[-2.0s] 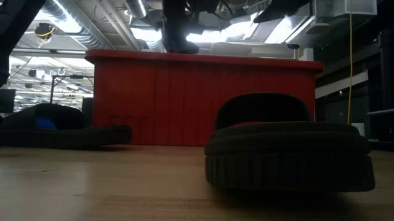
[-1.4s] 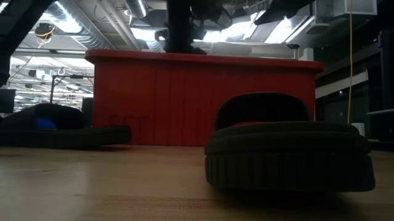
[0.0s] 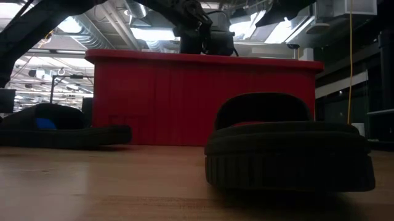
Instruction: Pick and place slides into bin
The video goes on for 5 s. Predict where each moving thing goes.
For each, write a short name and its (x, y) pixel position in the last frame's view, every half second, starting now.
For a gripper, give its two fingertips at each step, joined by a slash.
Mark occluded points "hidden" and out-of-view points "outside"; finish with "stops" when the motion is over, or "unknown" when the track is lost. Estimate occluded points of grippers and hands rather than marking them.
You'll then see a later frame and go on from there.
robot's left gripper: (183, 98)/(183, 99) (180, 107)/(181, 107) (182, 113)/(183, 114) (181, 116)/(184, 118) (187, 117)/(192, 120) (183, 117)/(188, 121) (185, 94)/(189, 98) (171, 72)/(172, 74) (153, 43)/(155, 42) (116, 41)/(118, 36) (69, 40)/(72, 33)
robot's right gripper: (253, 27)/(253, 27) (254, 28)/(254, 28) (254, 28)/(254, 28) (255, 31)/(255, 31) (255, 31)/(255, 31) (255, 31)/(255, 31) (255, 30)/(255, 30) (254, 26)/(254, 26) (253, 23)/(253, 23) (248, 9)/(248, 9) (245, 4)/(245, 4)

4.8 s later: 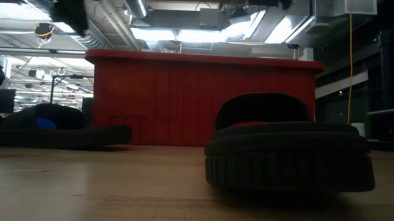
robot's left gripper: (88, 37)/(90, 30) (52, 58)/(56, 51) (42, 73)/(47, 66) (43, 81)/(48, 75) (61, 86)/(66, 81) (75, 91)/(80, 86) (73, 74)/(77, 69) (47, 75)/(52, 73) (47, 85)/(52, 85) (61, 94)/(66, 98) (51, 109)/(58, 117)
robot's right gripper: (247, 4)/(247, 4) (238, 9)/(238, 9) (228, 15)/(228, 15) (228, 15)/(228, 15) (228, 14)/(228, 15) (228, 14)/(228, 15) (228, 16)/(228, 16) (228, 16)/(228, 16) (228, 16)/(228, 16) (228, 17)/(228, 17) (230, 24)/(230, 24)

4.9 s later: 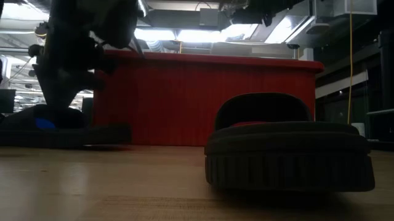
black slide sandal with blue logo: (57, 130) (57, 130) (52, 123) (69, 77) (107, 37) (148, 16) (188, 2) (215, 1) (222, 1) hidden hidden
robot's left gripper: (53, 109)/(58, 116) (53, 107)/(58, 115) (51, 110)/(52, 111) (55, 72)/(55, 72) (98, 13)/(98, 13) outside outside outside outside outside outside
robot's right gripper: (230, 24)/(230, 24) (230, 22)/(230, 22) (230, 23)/(230, 23) (229, 20)/(229, 20) outside outside outside outside outside outside outside

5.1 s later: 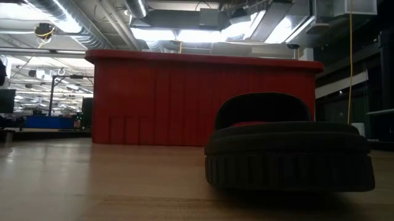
black slide sandal with blue logo: hidden hidden hidden hidden hidden hidden (175, 5) (201, 16) (215, 45) (234, 63) hidden
robot's right gripper: outside outside outside outside outside outside outside outside (227, 33)/(227, 33) (232, 67)/(232, 67) (228, 81)/(228, 80)

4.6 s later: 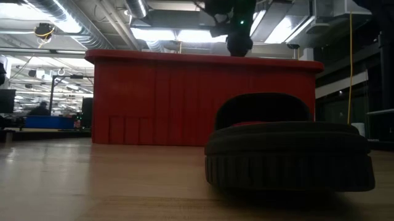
robot's right gripper: (232, 71)/(232, 71) (228, 82)/(228, 81) (225, 88)/(225, 88) (227, 90)/(227, 89) (224, 89)/(224, 88) (223, 99)/(223, 98) (224, 106)/(224, 106) (224, 108)/(224, 107) (222, 108)/(222, 108) (223, 113)/(223, 113) (224, 113)/(224, 113)

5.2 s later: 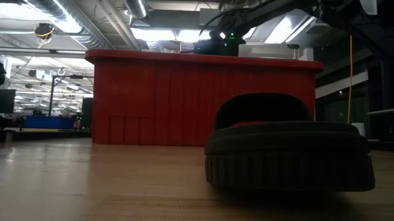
robot's left gripper: outside outside outside outside outside outside outside outside outside outside (261, 23)/(265, 18)
robot's right gripper: (225, 113)/(225, 112) (227, 96)/(227, 96) (227, 65)/(227, 66) (227, 49)/(227, 49) (233, 28)/(233, 28) (275, 14)/(275, 14) (299, 7)/(299, 7) (312, 7)/(312, 8) (314, 9)/(314, 10) stops

